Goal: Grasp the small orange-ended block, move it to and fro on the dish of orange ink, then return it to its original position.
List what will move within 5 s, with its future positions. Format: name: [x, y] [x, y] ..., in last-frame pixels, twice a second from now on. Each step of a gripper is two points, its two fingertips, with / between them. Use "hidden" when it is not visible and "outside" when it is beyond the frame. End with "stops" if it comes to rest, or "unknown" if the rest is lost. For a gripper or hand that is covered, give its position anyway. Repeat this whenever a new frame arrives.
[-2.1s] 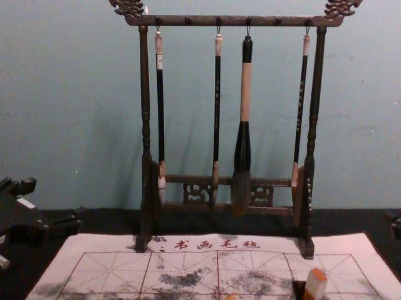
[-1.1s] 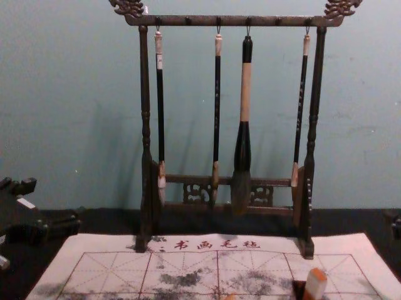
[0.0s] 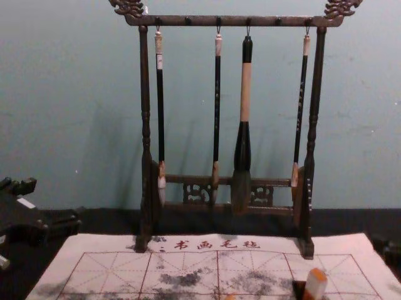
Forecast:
small orange-ended block: [313, 294] [313, 294] [313, 294] [313, 294] [313, 294] [313, 294] [314, 282] [316, 270] [315, 252] [285, 229] [238, 244]
robot's right gripper: [377, 242]/outside outside/[385, 270] outside/[349, 273] outside/[328, 265] outside/[328, 266] [296, 291]/[319, 272] [308, 285]/[314, 280] [308, 279]/[315, 274] [317, 233]/[323, 229] [282, 208]/[287, 204] [230, 230]/[235, 225]

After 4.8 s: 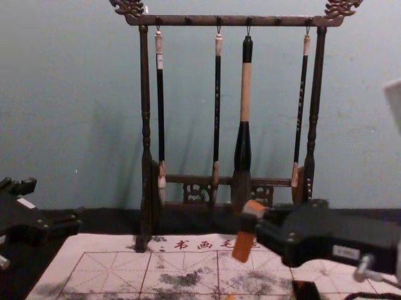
small orange-ended block: [247, 231] [224, 262] [221, 281] [220, 291] [226, 293] [240, 297] [231, 299] [210, 299] [197, 299] [211, 292] [233, 291]
robot's right gripper: [245, 218]/[250, 213] [220, 250]/[225, 245] [213, 272]/[217, 266] [213, 281]/[217, 275] [221, 279]/[225, 273] [236, 288]/[240, 282] [228, 298]/[233, 291] outside/[207, 298] [188, 293]/[193, 286] [204, 281]/[210, 275] [227, 280]/[232, 274]

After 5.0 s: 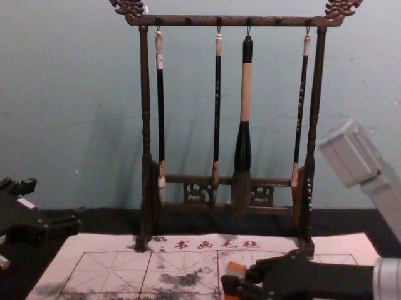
small orange-ended block: [233, 291] [232, 298] [214, 299] [201, 299] [206, 293] [230, 289] [244, 290] [245, 297] [232, 299] [211, 299] [210, 296]
robot's right gripper: [227, 280]/[232, 274] [232, 294]/[237, 287] outside [190, 299]/[195, 292] [202, 281]/[208, 276] [225, 277]/[231, 272] [240, 277]/[246, 272] [241, 289]/[247, 283] outside/[233, 297] outside/[208, 296] [192, 291]/[198, 285]

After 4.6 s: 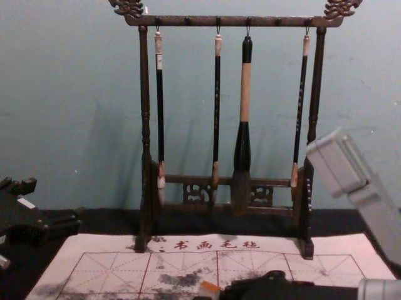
small orange-ended block: [207, 299] [211, 295] [216, 290] [221, 285] [233, 254] [291, 227] [297, 240] [304, 253] [309, 264] [307, 272] [305, 280]
robot's right gripper: outside/[205, 296] [194, 287]/[199, 281] [209, 275]/[214, 270] [215, 273]/[221, 268] [230, 240]/[235, 235] [289, 213]/[295, 209] [313, 228]/[319, 224] [313, 250]/[319, 245] [304, 249]/[310, 244] [304, 254]/[310, 250] [301, 269]/[307, 264]

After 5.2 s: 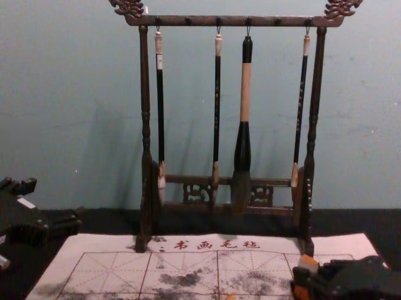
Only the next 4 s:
small orange-ended block: [304, 284] [302, 287] [303, 291] stops
robot's right gripper: [299, 272]/[305, 268] [298, 276]/[304, 271] [290, 279]/[308, 266] [280, 287]/[317, 260] [294, 215]/[338, 192] [344, 239]/[394, 215] [348, 255]/[397, 230] stops

